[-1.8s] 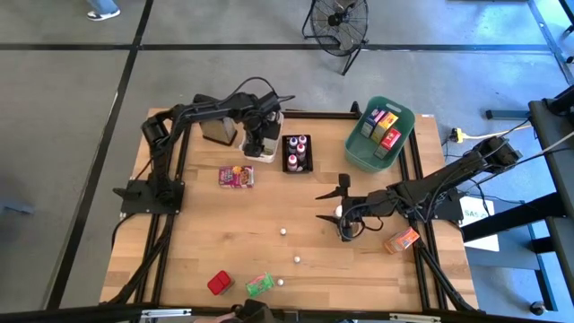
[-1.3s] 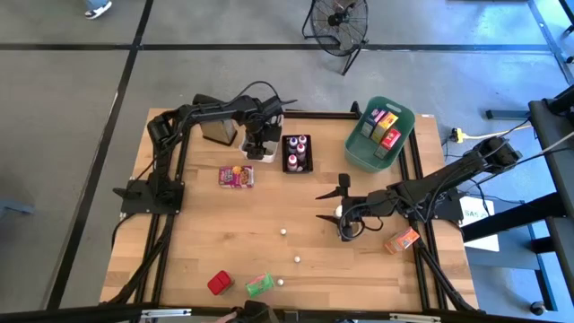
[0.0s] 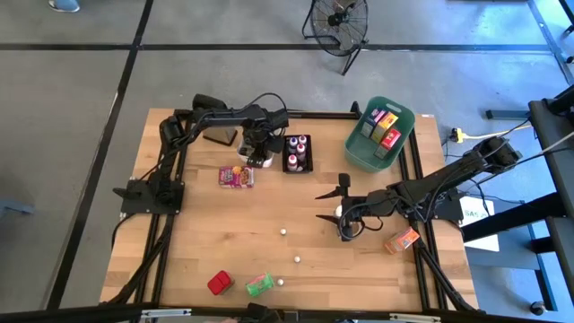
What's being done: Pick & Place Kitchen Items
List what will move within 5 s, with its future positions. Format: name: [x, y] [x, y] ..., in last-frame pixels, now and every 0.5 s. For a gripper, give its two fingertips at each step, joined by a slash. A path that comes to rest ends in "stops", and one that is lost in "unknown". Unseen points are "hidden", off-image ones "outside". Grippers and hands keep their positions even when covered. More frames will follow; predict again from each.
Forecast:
spice jar with dark lid: [265, 153] [265, 152] [265, 150] [264, 144] [264, 139] [273, 154] [279, 172] [281, 176] [281, 176] [282, 177] [285, 181]
robot's left gripper: [264, 154]/[261, 161] [264, 152]/[262, 159] [267, 148]/[265, 156] [268, 139]/[266, 147] [267, 135]/[264, 144] [277, 147]/[274, 159] [277, 162]/[274, 175] [282, 166]/[279, 178] [282, 167]/[279, 180] [283, 166]/[280, 179] [284, 171]/[279, 189]
robot's right gripper: [316, 215]/[315, 199] [316, 215]/[315, 199] [316, 214]/[315, 198] [315, 209]/[316, 193] [315, 213]/[315, 197] [312, 202]/[317, 181] [301, 198]/[307, 173] [284, 197]/[291, 172] [282, 196]/[288, 174] stops

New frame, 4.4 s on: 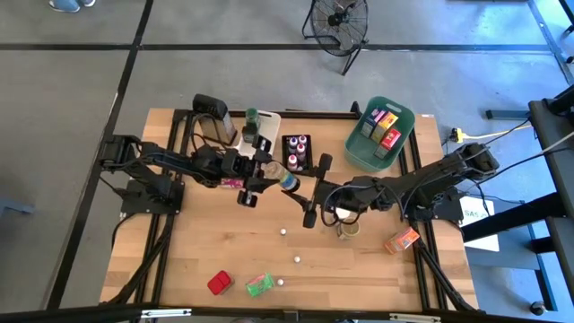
spice jar with dark lid: [282, 177] [284, 180] [287, 183] [292, 180] [298, 175] stops
robot's left gripper: [282, 166]/[279, 179] [284, 170]/[279, 186] [287, 173]/[280, 194] [283, 173]/[279, 193] [280, 180]/[279, 193] [281, 185]/[279, 195] [295, 175]/[290, 178] [296, 171]/[293, 177] [298, 175]/[293, 179] [299, 166]/[295, 170] [299, 162]/[295, 167]
robot's right gripper: [282, 191]/[286, 174] [282, 192]/[286, 176] [286, 193]/[289, 179] [299, 198]/[303, 185] [298, 187]/[302, 176] stops

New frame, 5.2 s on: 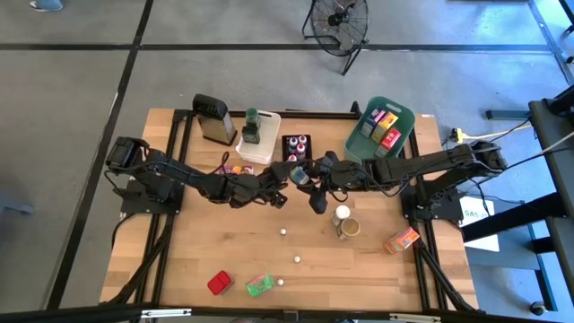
spice jar with dark lid: [299, 175] [300, 176] [292, 170] [284, 174] [276, 177] [280, 181] [289, 185] [295, 185] [300, 183] [306, 181] [299, 179]
robot's left gripper: [299, 163]/[295, 167] [297, 162]/[294, 166] [287, 158]/[288, 166] [282, 161]/[285, 172] [286, 177]/[285, 190] [291, 180]/[288, 194] [301, 184]/[298, 197] [302, 184]/[299, 198] [302, 180]/[300, 197] [290, 176]/[288, 194] [286, 165]/[287, 183]
robot's right gripper: [298, 187]/[302, 176] [296, 190]/[302, 173] [299, 192]/[305, 171] [304, 191]/[312, 171] [298, 201]/[305, 178] [289, 200]/[294, 176] [284, 201]/[288, 177] [285, 194]/[287, 181] [288, 188]/[291, 176] [305, 180]/[311, 170] [295, 186]/[298, 176]

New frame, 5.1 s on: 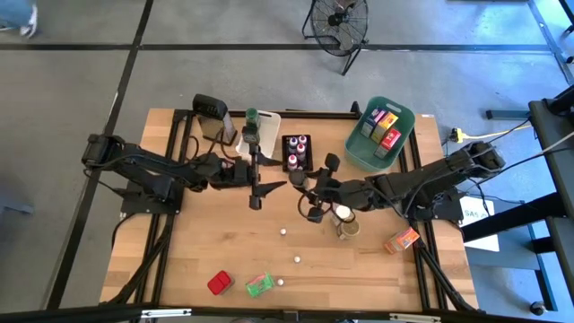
spice jar with dark lid: [297, 179] [296, 179] [296, 179] [296, 179] [296, 179] [295, 179] [295, 178] [289, 170] [274, 151] [257, 135] [249, 133]
robot's left gripper: [287, 165]/[287, 182] [288, 168]/[288, 185] [301, 171]/[300, 188] [301, 172]/[300, 189] [302, 171]/[302, 189] [303, 172]/[303, 188] [303, 172]/[303, 188] [299, 166]/[300, 180] [278, 141]/[283, 155] [257, 120]/[264, 130] [241, 123]/[250, 130]
robot's right gripper: [294, 186]/[297, 175] [293, 186]/[296, 175] [293, 186]/[296, 175] [293, 187]/[296, 176] [292, 188]/[295, 177] [292, 188]/[295, 177] [293, 190]/[298, 171] [302, 193]/[309, 172] [306, 191]/[315, 171] stops

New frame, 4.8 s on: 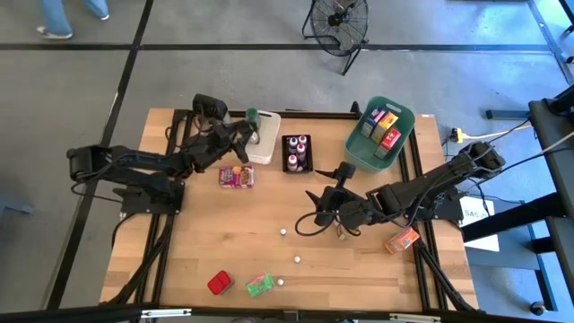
spice jar with dark lid: [248, 132] [249, 135] [250, 138] [251, 141] stops
robot's left gripper: [246, 121]/[254, 129] [243, 125]/[252, 132] [246, 129]/[254, 136] [248, 131]/[256, 137] [250, 132]/[259, 138] [250, 130]/[261, 138] [254, 132]/[264, 143] [256, 138]/[265, 153] [263, 149]/[271, 170] [235, 162]/[235, 183] [229, 161]/[228, 181]

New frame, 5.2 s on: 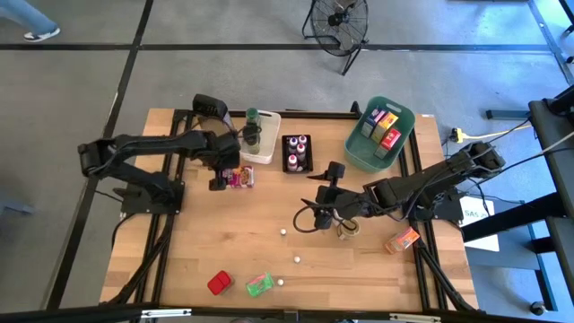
pink snack box: [236, 177] [236, 177] [237, 179] [237, 182] [237, 184] [236, 183] [236, 182] [235, 179] [235, 172] [249, 172] [268, 191]
robot's left gripper: [228, 164]/[227, 183] [228, 166]/[227, 184] [229, 168]/[228, 186] [230, 174]/[228, 185] [229, 176]/[228, 185] [229, 176]/[228, 181] [230, 173]/[230, 175] [227, 173]/[227, 173] [225, 162]/[225, 162] [240, 164]/[240, 164] [257, 183]/[257, 183]

